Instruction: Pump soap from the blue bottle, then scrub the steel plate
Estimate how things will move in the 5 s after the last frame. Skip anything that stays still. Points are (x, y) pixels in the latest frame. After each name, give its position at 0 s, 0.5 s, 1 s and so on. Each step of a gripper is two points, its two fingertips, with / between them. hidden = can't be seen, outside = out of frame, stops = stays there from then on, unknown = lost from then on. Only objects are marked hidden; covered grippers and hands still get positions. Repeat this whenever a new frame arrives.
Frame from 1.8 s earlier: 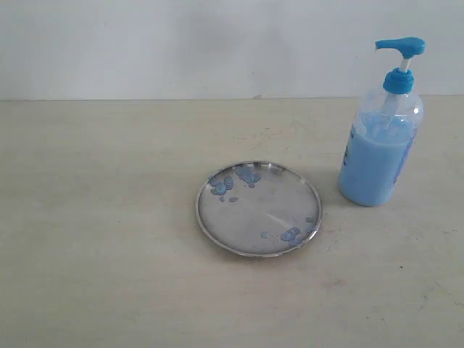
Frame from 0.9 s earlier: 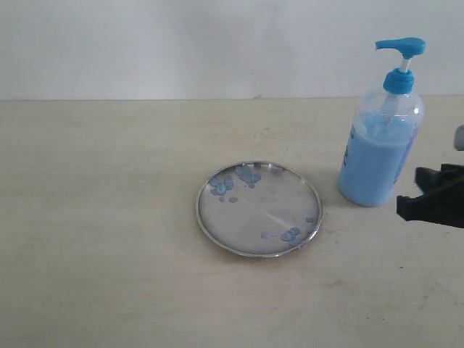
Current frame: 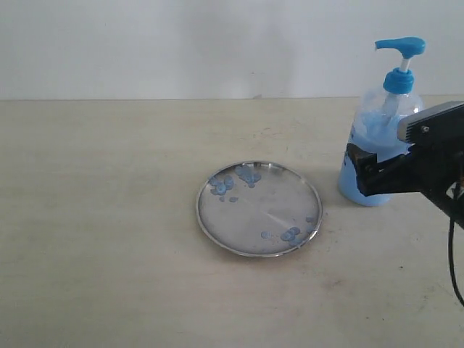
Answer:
blue soap pump bottle: (381, 135) (376, 129) (374, 128) (355, 129) (341, 131) (339, 131) stops
robot's left gripper: outside outside outside outside outside outside outside (209, 20)/(212, 21) (315, 40)/(317, 41) (317, 49)/(319, 50) (317, 45)/(319, 46)
robot's right gripper: (350, 144)/(417, 120) (331, 137)/(389, 117) (337, 138)/(382, 123) (319, 145)/(359, 123) (312, 150)/(347, 119) (312, 151)/(347, 120) (313, 152)/(347, 121) (313, 154)/(346, 123) stops

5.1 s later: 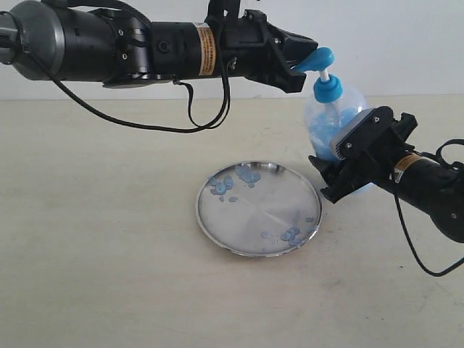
blue soap pump bottle: (337, 132) (339, 131) (338, 131) (338, 132) (340, 131) (344, 129) (350, 130) (355, 132) stops
robot's left gripper: (318, 49)/(320, 50) (329, 35)/(331, 37) (334, 36)/(336, 38) (339, 47)/(341, 49) (343, 63)/(345, 64) (329, 22)/(331, 23) outside (175, 30)/(178, 31) (37, 180)/(40, 183) outside outside
robot's right gripper: (313, 157)/(346, 125) (314, 158)/(346, 127) (313, 159)/(346, 127) (313, 159)/(346, 127) (314, 158)/(347, 127) (314, 156)/(350, 129) (315, 152)/(354, 136) (310, 150)/(362, 131) (342, 95)/(408, 71) outside outside

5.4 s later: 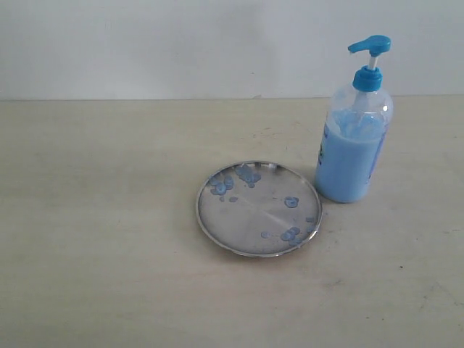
robot's left gripper: outside outside outside (84, 78)/(88, 79) (274, 158)/(277, 158) (234, 172)/(236, 173) (252, 185)/(254, 187) (277, 164)/(279, 165) (287, 150)/(289, 152) (272, 153)/(273, 154) (265, 139)/(266, 141)

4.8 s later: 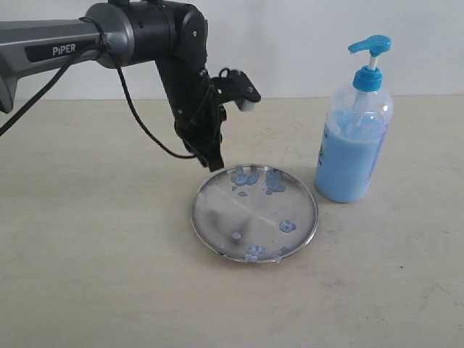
robot's left gripper: (213, 163)/(214, 165) (238, 170)/(239, 172) (233, 183)/(234, 184) (243, 64)/(245, 65) outside outside outside outside outside outside outside

